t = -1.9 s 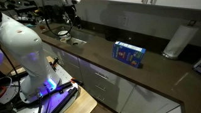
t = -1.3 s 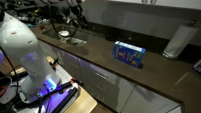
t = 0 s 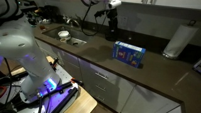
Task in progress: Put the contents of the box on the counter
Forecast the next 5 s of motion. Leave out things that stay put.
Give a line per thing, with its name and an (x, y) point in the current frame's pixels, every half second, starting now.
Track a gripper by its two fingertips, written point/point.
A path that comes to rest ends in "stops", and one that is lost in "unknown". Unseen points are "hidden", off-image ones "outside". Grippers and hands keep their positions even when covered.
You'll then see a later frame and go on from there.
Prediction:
black robot gripper: (112, 34)/(115, 31) (120, 39)/(125, 35) (121, 40)/(126, 36) (121, 41)/(127, 37) (123, 42)/(129, 39) (124, 43)/(131, 40) (126, 45)/(132, 42) (126, 49)/(133, 44) (127, 52)/(133, 47) (130, 53)/(136, 48) (132, 54)/(137, 49)

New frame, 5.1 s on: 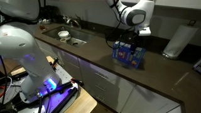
blue snack box: (128, 54) (129, 54) (129, 54) (130, 53) (130, 53) (130, 54) (130, 54) (131, 52) (132, 50) (133, 48) (134, 46)
black robot gripper: (132, 55)/(138, 49) (133, 54)/(136, 51) (133, 54)/(136, 50) (134, 52)/(137, 49) (133, 54)/(136, 50) (131, 55)/(134, 51) (132, 54)/(135, 51) (133, 52)/(136, 49) (134, 50)/(137, 47) (135, 47)/(138, 44) (136, 44)/(139, 41)

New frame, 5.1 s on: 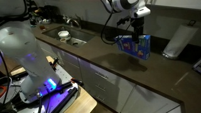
blue snack box: (134, 46) (134, 43) (134, 40) (134, 37) (136, 36) (137, 34) (138, 33) (138, 31) (139, 30) stops
black robot gripper: (137, 44)/(139, 41) (136, 40)/(139, 38) (134, 37)/(138, 34) (134, 34)/(137, 31) (134, 32)/(138, 29) (135, 30)/(139, 27) (136, 28)/(139, 26) (136, 27)/(139, 24) (136, 25)/(139, 23) stops

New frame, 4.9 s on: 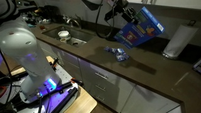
blue snack box: (139, 29) (140, 30) (136, 35) (132, 42) (131, 48) (135, 50) (139, 53) (141, 55) (142, 61) stops
black robot gripper: (137, 24)/(140, 22) (137, 25)/(140, 23) (134, 30)/(138, 27) (131, 38)/(135, 36) (131, 45)/(136, 42) (135, 47)/(140, 46) (138, 51)/(143, 49) (139, 54)/(145, 52) (138, 55)/(150, 53) (138, 51)/(151, 49) (134, 44)/(147, 43)

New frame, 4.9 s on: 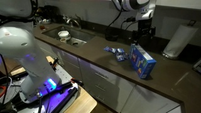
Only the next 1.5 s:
black robot gripper: (135, 45)/(149, 44) (130, 40)/(142, 39) (126, 39)/(136, 36) (123, 39)/(132, 35)

